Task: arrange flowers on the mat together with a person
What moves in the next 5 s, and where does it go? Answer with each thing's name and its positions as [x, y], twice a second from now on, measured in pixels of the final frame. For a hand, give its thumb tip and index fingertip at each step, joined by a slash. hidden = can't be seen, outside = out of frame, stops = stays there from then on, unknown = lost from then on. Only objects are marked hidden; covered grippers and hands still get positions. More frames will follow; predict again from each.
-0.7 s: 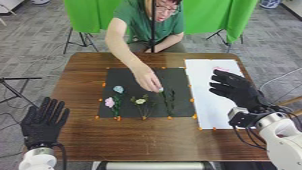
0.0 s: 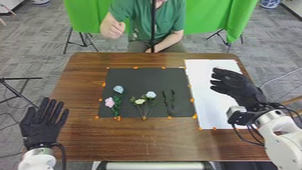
left robot hand: [32, 108]/[46, 98] [34, 107]/[47, 98] [36, 107]/[49, 97] [39, 107]/[50, 96] [42, 104]/[53, 94] [41, 104]/[54, 94] [39, 104]/[54, 95] stops
right robot hand: [225, 94]/[211, 88] [228, 89]/[220, 81] [231, 85]/[228, 74] [234, 81]/[235, 71] [233, 83]/[233, 80] [211, 82]/[209, 76] [179, 81]/[175, 73] [173, 88]/[169, 81] [168, 92]/[165, 85] [172, 87]/[169, 77] [175, 81]/[173, 70]
human hand on the left: [123, 25]/[122, 33] [133, 33]/[132, 40] [143, 42]/[142, 47] [151, 49]/[151, 53] stops
human hand on the right: [149, 49]/[145, 52] [151, 49]/[149, 53] [153, 49]/[152, 53] [155, 49]/[154, 53] stops

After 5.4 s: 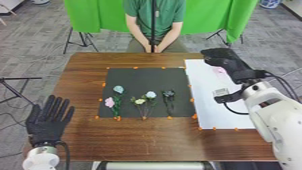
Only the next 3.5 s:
elongated pink flower: [220, 70] [220, 70] [220, 70] [220, 70] [200, 85] [179, 99] stops
left robot hand: [36, 105]/[52, 96] [29, 105]/[45, 95] [28, 102]/[44, 93] [28, 103]/[44, 93] [31, 101]/[47, 91] [34, 100]/[50, 90] stops
right robot hand: [206, 61]/[201, 52] [233, 95]/[221, 90] [232, 94]/[219, 87] [232, 93]/[219, 86] [232, 92]/[219, 85] [231, 92]/[218, 85] [226, 93]/[213, 86] [232, 94]/[219, 87]
human hand on the left: [151, 49]/[151, 53] [152, 41]/[154, 48] [200, 48]/[199, 56] [218, 71]/[222, 75] [200, 85]/[200, 88] [183, 98]/[178, 102] [206, 36]/[207, 43] [172, 28]/[173, 34]
human hand on the right: [155, 49]/[154, 53] [156, 42]/[151, 48] [152, 49]/[149, 52] [152, 49]/[149, 52] [152, 49]/[149, 52] [151, 49]/[148, 52] [152, 49]/[149, 52] [145, 36]/[142, 41]

